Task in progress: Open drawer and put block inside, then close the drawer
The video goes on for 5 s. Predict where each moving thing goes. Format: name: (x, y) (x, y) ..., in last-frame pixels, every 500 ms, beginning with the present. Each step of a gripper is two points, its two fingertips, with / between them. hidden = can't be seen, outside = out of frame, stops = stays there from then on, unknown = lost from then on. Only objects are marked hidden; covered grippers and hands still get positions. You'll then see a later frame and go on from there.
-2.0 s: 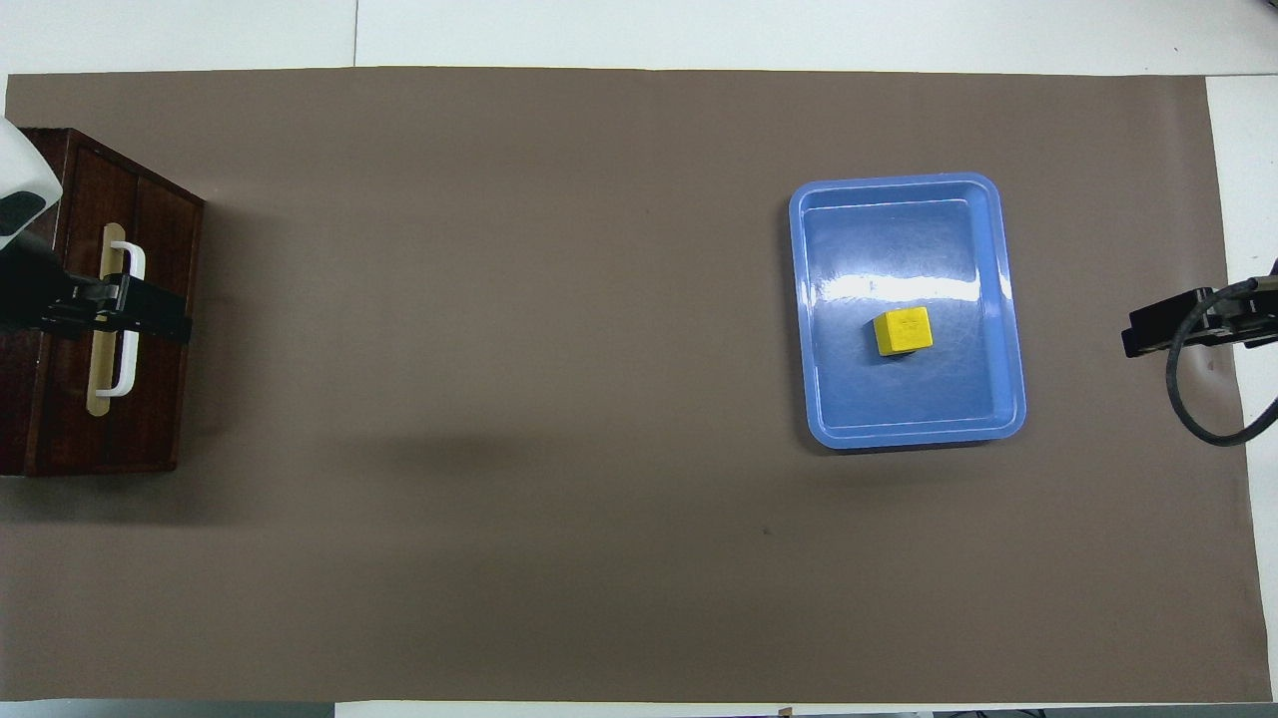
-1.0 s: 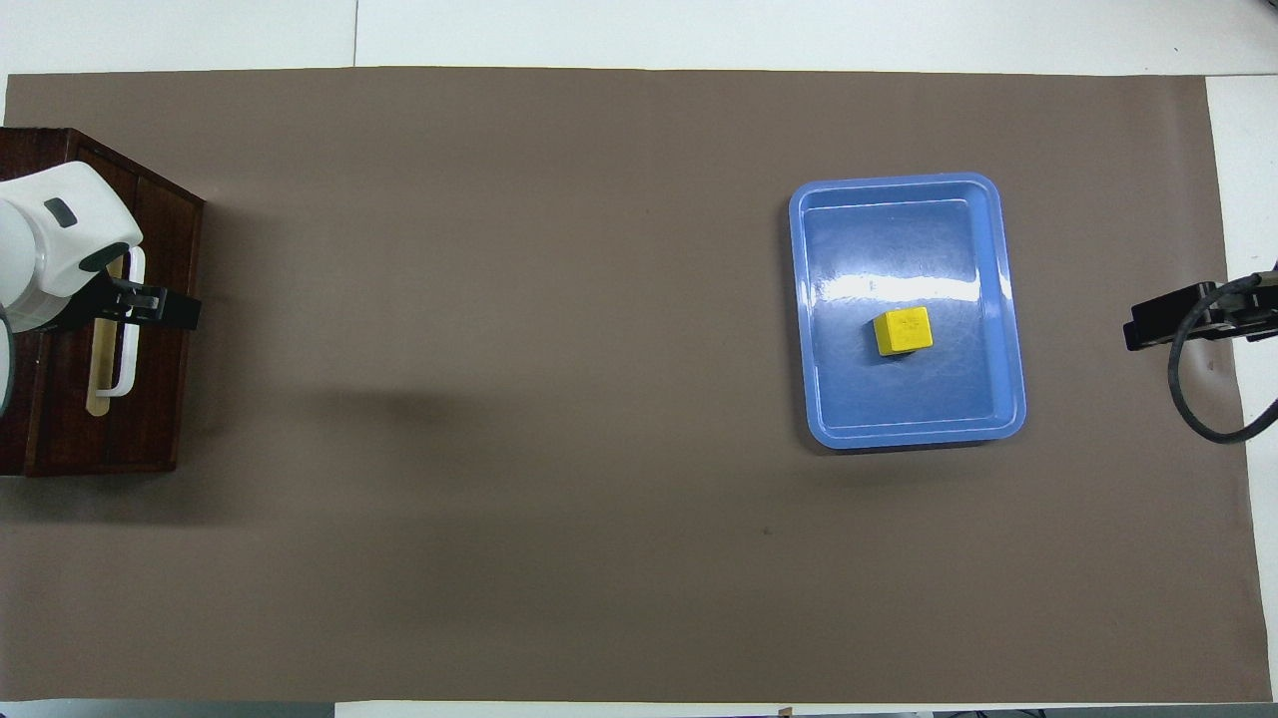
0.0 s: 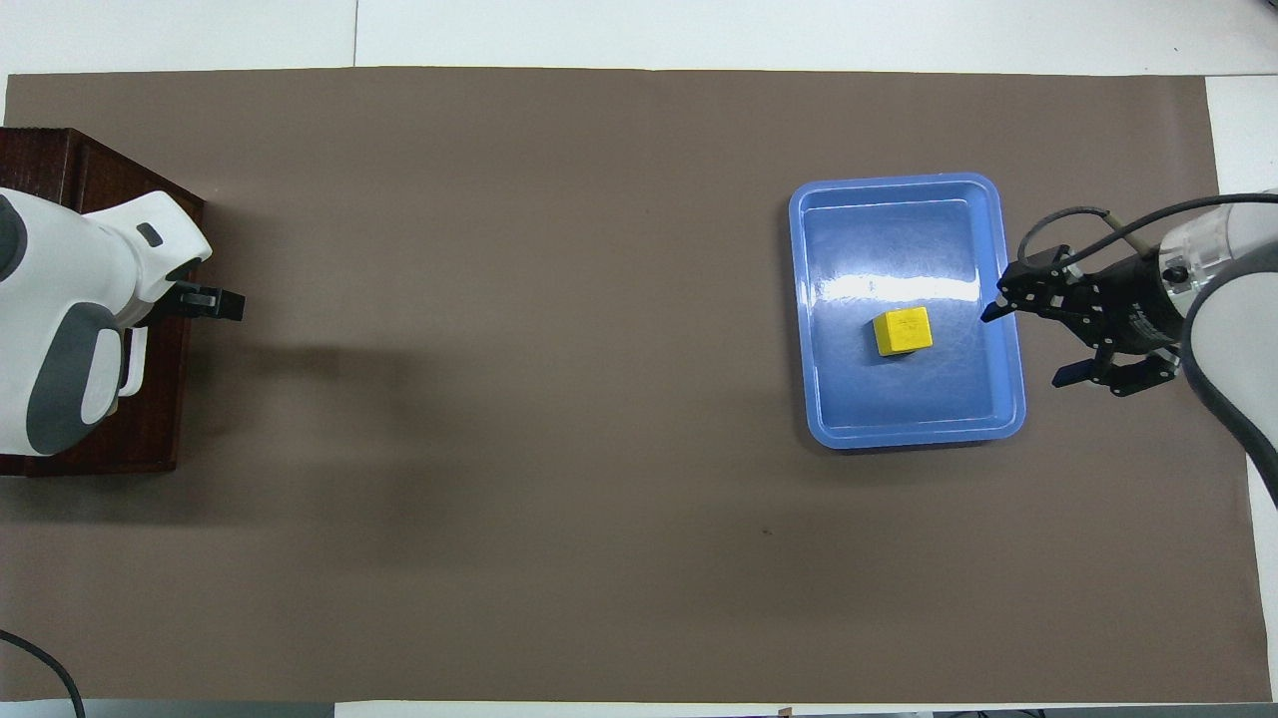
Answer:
yellow block: (903, 331) (903, 331) (903, 331) (903, 331) (903, 331) (903, 331) (899, 329) (902, 309) (851, 269) (721, 267) (603, 283)
wooden drawer with white handle: (56, 307) (132, 307) (142, 307) (142, 307) (145, 307) (153, 307) stops
robot's left gripper: (224, 302)/(136, 290) (334, 304)/(249, 294) (372, 314)/(288, 302) (333, 305)/(246, 295) (330, 310)/(245, 302) (359, 307)/(275, 302) (365, 310)/(280, 306) (343, 285)/(247, 297) (352, 261)/(283, 331) (380, 241)/(378, 337) (505, 237)/(535, 318)
robot's right gripper: (1053, 374)/(987, 314) (964, 364)/(930, 294) (934, 363)/(912, 293) (921, 362)/(902, 293) (919, 360)/(902, 292) (916, 358)/(900, 295) (906, 348)/(896, 308) (909, 330)/(899, 289) (857, 291)/(846, 247) (729, 292)/(719, 243) (612, 308)/(603, 257)

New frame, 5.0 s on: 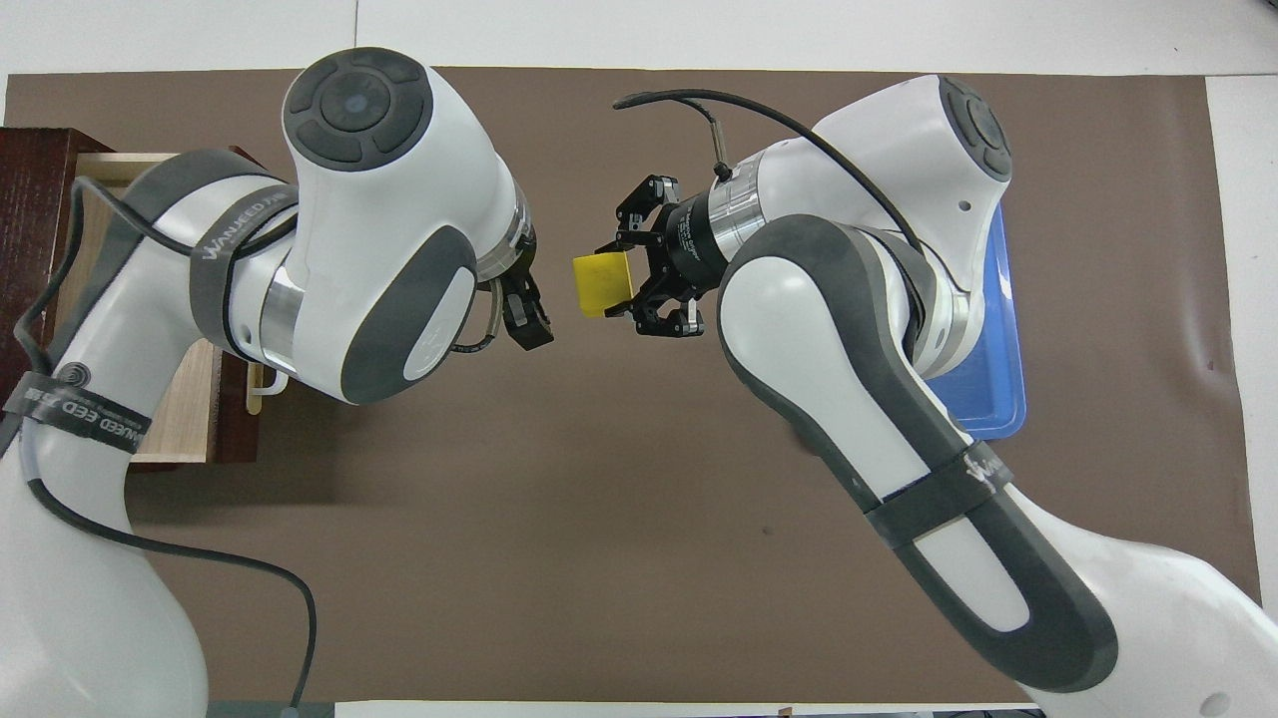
yellow block: (603, 283) (599, 283) (603, 281) (607, 281) (611, 278) (619, 287) (417, 255) (136, 257) (145, 299) (169, 325) (176, 331)
robot's left gripper: (505, 237)/(535, 318) (557, 241)/(590, 324) (573, 261)/(599, 331) (573, 264)/(591, 313) (577, 260)/(596, 309) (585, 268)/(602, 317) (400, 231)/(408, 286) (119, 228)/(121, 284) (112, 269)/(112, 319) (157, 300)/(155, 352) (203, 233)/(203, 323)
robot's right gripper: (612, 308)/(603, 257) (605, 310)/(596, 259) (608, 309)/(598, 257) (612, 309)/(603, 257) (616, 305)/(607, 253) (632, 314)/(620, 225) (633, 313)/(620, 223) (675, 290)/(666, 200) (824, 297)/(795, 208) (989, 333)/(920, 263) (1170, 312)/(1067, 290)

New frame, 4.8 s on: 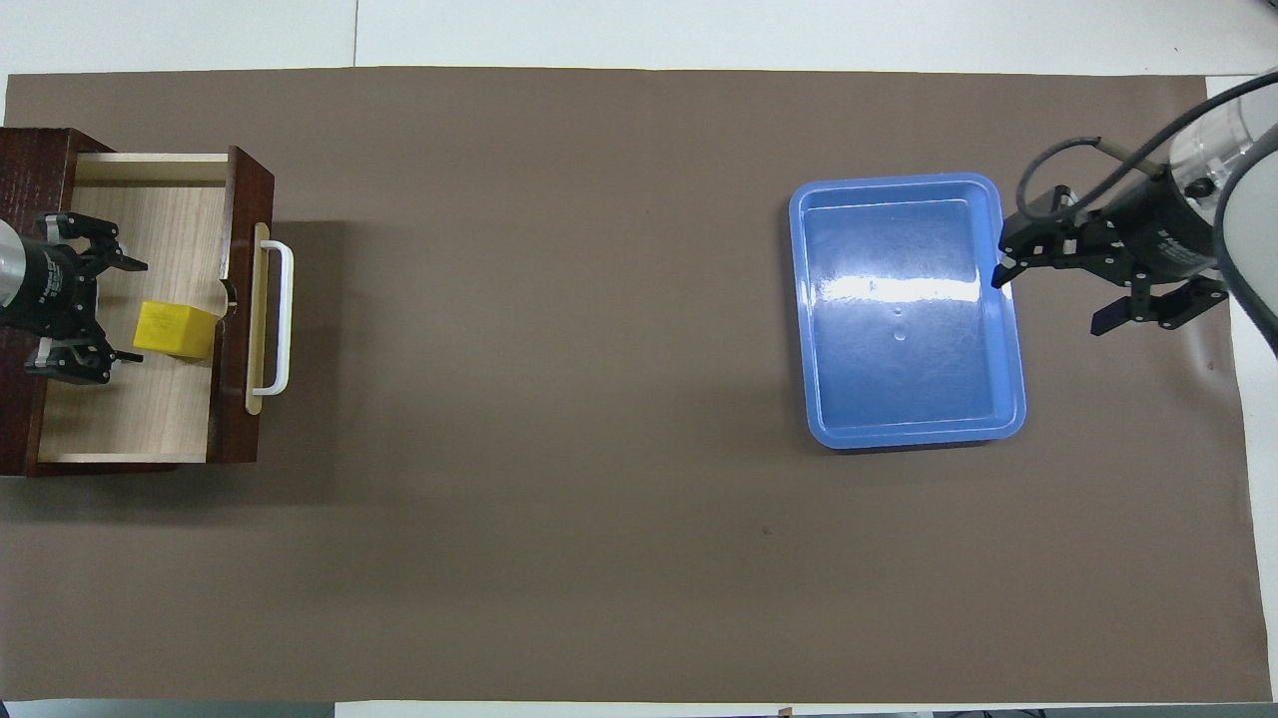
wooden drawer with white handle: (156, 307) (156, 307) (144, 305) (89, 307) (60, 307) stops
robot's left gripper: (135, 267)/(132, 351) (300, 258)/(297, 341) (235, 258)/(230, 339) (147, 260)/(141, 341) (99, 264)/(94, 346) (87, 269)/(77, 351) (140, 291)/(87, 373) (165, 334)/(68, 383) (197, 327)/(96, 345) (196, 335)/(91, 342) (203, 337)/(98, 342)
robot's right gripper: (1088, 322)/(997, 278) (1261, 311)/(1146, 311) (1231, 302)/(1123, 312) (1226, 340)/(1121, 346) (1240, 336)/(1132, 342) stops

